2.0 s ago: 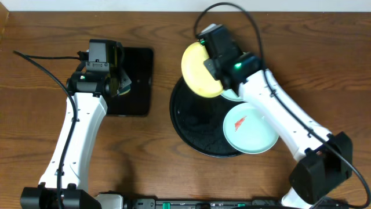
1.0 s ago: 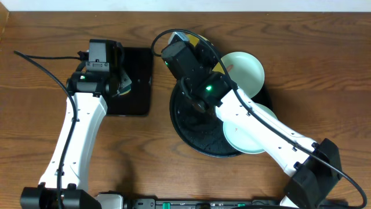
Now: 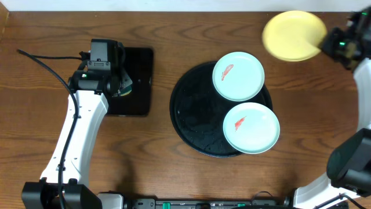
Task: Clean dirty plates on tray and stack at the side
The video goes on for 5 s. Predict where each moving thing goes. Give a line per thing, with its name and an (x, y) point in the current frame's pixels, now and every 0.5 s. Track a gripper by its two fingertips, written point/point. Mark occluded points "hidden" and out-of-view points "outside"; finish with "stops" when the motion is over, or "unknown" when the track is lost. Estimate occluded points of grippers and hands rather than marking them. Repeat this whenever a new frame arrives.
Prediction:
yellow plate: (294, 36) (303, 59) (301, 62) stops
mint green plate: (238, 76) (238, 76) (238, 76) (238, 76) (238, 76) (237, 76) (231, 76) (206, 90) (204, 95) stops
green and yellow sponge: (122, 82) (122, 82) (122, 82) (122, 82) (122, 82) (122, 82) (122, 82) (142, 78) (181, 81) (198, 90) (192, 93)
robot's left gripper: (113, 82)/(115, 81) (113, 82)/(115, 81) (113, 82)/(115, 81) (113, 82)/(115, 81) (113, 82)/(115, 81) (113, 82)/(115, 81) (113, 82)/(115, 81) (137, 75)/(138, 74) (176, 78)/(178, 78) (199, 91)/(201, 90) (184, 100)/(185, 100)
robot's right gripper: (326, 42)/(326, 42) (328, 66)/(329, 67) (299, 54)/(311, 65) (250, 64)/(272, 67) (250, 80)/(265, 85) (250, 87)/(261, 91) (253, 86)/(253, 86) (229, 91)/(229, 91) (227, 95)/(227, 95) stops

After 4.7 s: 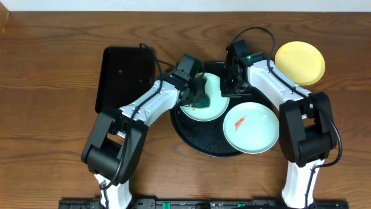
green and yellow sponge: (200, 95) (187, 92) (199, 85) (192, 87) (190, 89) (202, 85) (196, 92) (180, 84) (186, 90) (191, 97) (184, 89)
robot's left gripper: (197, 96)/(199, 96) (179, 93)/(181, 93) (197, 83)/(198, 83) (190, 98)/(192, 98) (173, 83)/(174, 82) (200, 84)/(201, 84) (195, 94)/(196, 94) (165, 78)/(167, 78) (192, 83)/(193, 82) (193, 100)/(194, 100) (175, 94)/(177, 94)

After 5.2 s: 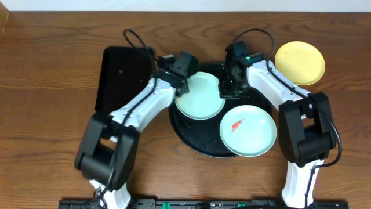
mint green plate: (200, 96) (200, 97) (212, 82) (240, 73) (256, 72) (258, 70) (258, 70) (255, 69) (249, 68) (229, 65) (219, 63)
green and yellow sponge: (178, 82) (180, 78) (151, 72) (123, 72) (119, 74) stops
robot's left gripper: (166, 83)/(168, 83) (174, 74)/(175, 74) (142, 62)/(144, 61) (110, 72)/(111, 71) stops
robot's right gripper: (226, 96)/(226, 96) (226, 96)/(226, 96) (231, 80)/(231, 80) (234, 41)/(234, 41) (239, 52)/(250, 47) (288, 58)/(310, 65) (268, 79)/(285, 89) (272, 79)/(281, 85) (272, 82)/(272, 82) (258, 66)/(258, 66) (236, 55)/(236, 55)

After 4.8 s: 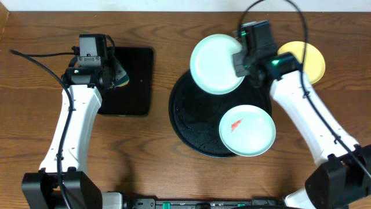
mint green plate: (218, 64) (220, 63) (213, 65) (255, 53) (298, 44) (298, 61) stops
robot's right gripper: (243, 58)/(243, 58) (229, 50)/(229, 50) (219, 50)/(219, 50) (254, 40)/(254, 40) (329, 57)/(329, 57) (315, 66)/(323, 74) (289, 67)/(304, 78) (249, 92)/(272, 91) (258, 120)/(288, 132) (255, 139)/(277, 157) (257, 138)/(272, 153)

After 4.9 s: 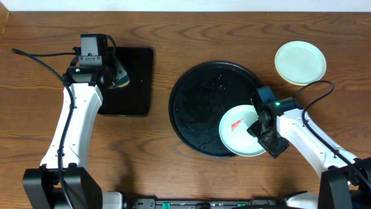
mint green plate: (247, 131) (243, 125) (239, 119) (227, 95) (222, 99) (218, 102) (218, 102) (219, 102) (217, 101) (216, 101) (214, 101)
green and yellow sponge: (119, 75) (119, 75) (119, 75) (122, 74) (153, 72) (183, 72) (207, 87) (218, 97) (216, 95) (214, 89) (211, 82)
robot's left gripper: (110, 73)/(112, 72) (111, 73)/(112, 72) (111, 73)/(112, 72) (113, 72)/(114, 71) (143, 65)/(144, 64) (183, 76)/(184, 76) (211, 90)/(213, 90) (217, 102)/(218, 102) (204, 99)/(205, 99) (185, 76)/(187, 76) (209, 84)/(210, 84)
robot's right gripper: (257, 137)/(272, 152) (259, 140)/(269, 151) (262, 141)/(262, 141) (250, 101)/(250, 101) (236, 108)/(236, 108) (243, 106)/(243, 106) (242, 106)/(242, 106) (242, 106)/(242, 106) stops

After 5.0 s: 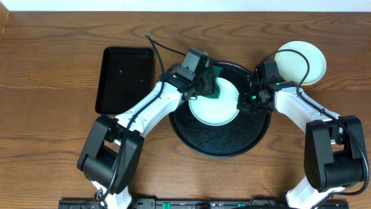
mint green plate: (214, 101) (214, 101) (214, 102) (215, 95) (217, 87) (221, 77) (227, 69) (236, 59) (237, 58) (259, 56) (287, 53)
green and yellow sponge: (211, 82) (208, 94) (200, 88) (151, 71) (128, 68) (124, 75) (122, 80) stops
robot's left gripper: (209, 84)/(210, 84) (204, 99)/(206, 99) (189, 88)/(191, 88) (139, 56)/(140, 55) (114, 72)/(115, 71) (115, 80)/(123, 75) (100, 62)/(117, 51) stops
robot's right gripper: (239, 106)/(239, 106) (239, 106)/(239, 106) (239, 106)/(239, 106) (238, 102)/(238, 102) (241, 72)/(241, 72) (239, 68)/(239, 68) (241, 66)/(241, 66) (245, 46)/(245, 46) (242, 45)/(242, 45) (273, 54)/(273, 54) (338, 62)/(338, 62)

